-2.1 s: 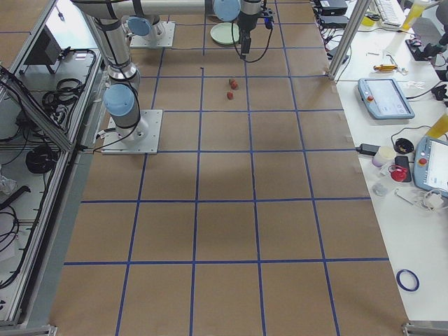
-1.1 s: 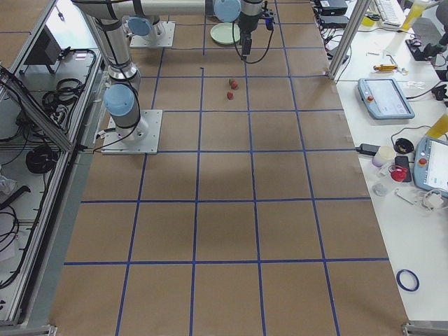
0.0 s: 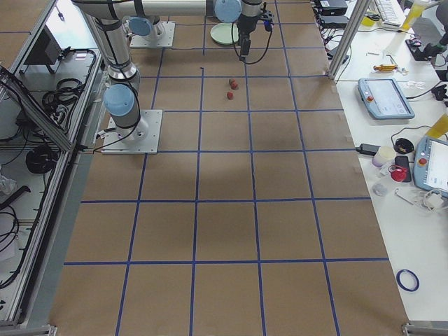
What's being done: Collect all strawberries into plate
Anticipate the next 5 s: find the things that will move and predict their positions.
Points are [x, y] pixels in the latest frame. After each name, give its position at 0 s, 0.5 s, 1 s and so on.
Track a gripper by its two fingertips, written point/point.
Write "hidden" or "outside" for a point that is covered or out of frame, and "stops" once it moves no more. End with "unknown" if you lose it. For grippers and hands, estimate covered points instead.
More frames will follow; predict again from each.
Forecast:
red strawberry: [230, 95] [230, 95] [230, 95] [230, 95] [230, 95] [230, 95] [231, 94] [237, 90] [240, 77] [240, 58] [236, 61]
robot's right gripper: [240, 47]/[241, 60] [237, 52]/[239, 65] [238, 67]/[240, 80] [233, 81]/[235, 94] [230, 86]/[231, 99] [228, 90]/[229, 102] [228, 94]/[229, 100] [232, 91]/[232, 97] [243, 75]/[244, 81] [238, 54]/[240, 60] [233, 57]/[235, 62]

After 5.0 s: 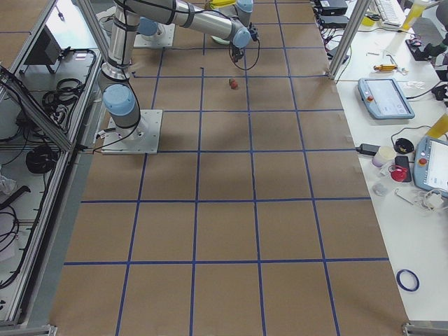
robot's right gripper: [233, 56]/[235, 62] [231, 60]/[233, 66] [232, 48]/[237, 60] [238, 56]/[246, 67] [238, 69]/[248, 79] [237, 76]/[246, 86] [238, 76]/[244, 87] [242, 78]/[244, 90] [244, 80]/[238, 90] [240, 80]/[231, 89] [240, 81]/[230, 88]

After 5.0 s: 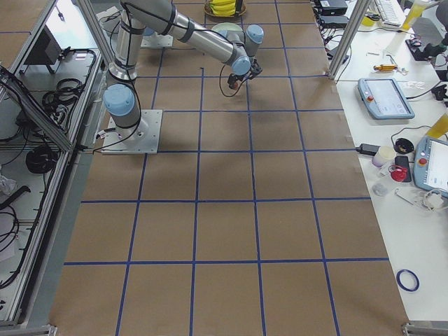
red strawberry: [234, 86] [234, 86] [234, 86] [234, 86] [236, 83] [241, 76] [235, 68] [229, 63] [227, 65] [224, 68] [222, 69]
robot's right gripper: [240, 81]/[230, 88] [240, 82]/[231, 88] [240, 83]/[231, 89] [237, 85]/[230, 90] [236, 86]/[232, 88] [244, 76]/[240, 79] [240, 62]/[237, 66] [230, 61]/[229, 65] [227, 66]/[225, 70] [229, 59]/[225, 69] [233, 60]/[234, 71]

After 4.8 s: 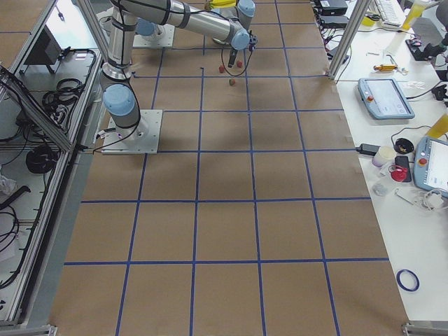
strawberry with green top: [232, 82] [232, 82] [232, 82] [232, 82] [232, 82] [235, 77] [241, 67] [237, 62] [232, 59] [227, 59] [223, 59]
robot's right gripper: [233, 57]/[231, 68] [231, 65]/[235, 76] [228, 72]/[234, 82] [228, 77]/[233, 85] [228, 80]/[232, 85] [231, 80]/[233, 83] [239, 66]/[241, 70] [231, 58]/[233, 61] [222, 56]/[223, 59] [219, 56]/[221, 60] [222, 47]/[227, 56]

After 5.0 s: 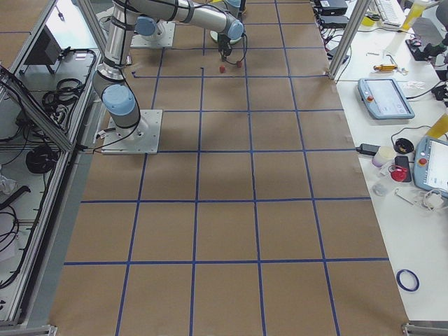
strawberry with green top: [223, 59] [223, 59] [223, 59] [223, 59] [223, 59] [223, 59] [224, 54] [226, 44] [228, 34] [229, 28] hidden
robot's left gripper: [239, 6]/[239, 16] [238, 8]/[240, 18] [234, 20]/[236, 30] [227, 38]/[231, 47] [224, 48]/[228, 57] [222, 54]/[225, 61] [223, 56]/[224, 59] [229, 37]/[230, 41] [229, 25]/[229, 28] [230, 27]/[229, 32] [239, 22]/[239, 31]
robot's right gripper: [222, 47]/[227, 57] [230, 41]/[234, 53] [239, 46]/[244, 58] [242, 48]/[246, 61] stops

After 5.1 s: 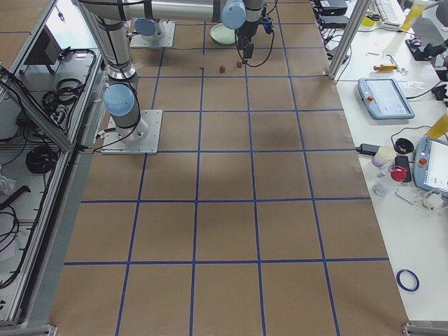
red strawberry: [239, 64] [239, 64] [239, 64] [239, 64] [239, 64] hidden hidden hidden [230, 31] hidden hidden
robot's left gripper: [241, 23]/[241, 32] [245, 35]/[246, 43] [242, 52]/[246, 59] [238, 61]/[241, 67] [237, 64]/[239, 68] [239, 60]/[240, 63] [240, 41]/[239, 44] [233, 29]/[232, 32] [230, 27]/[228, 31] [235, 27]/[233, 34] [230, 43]/[231, 50]

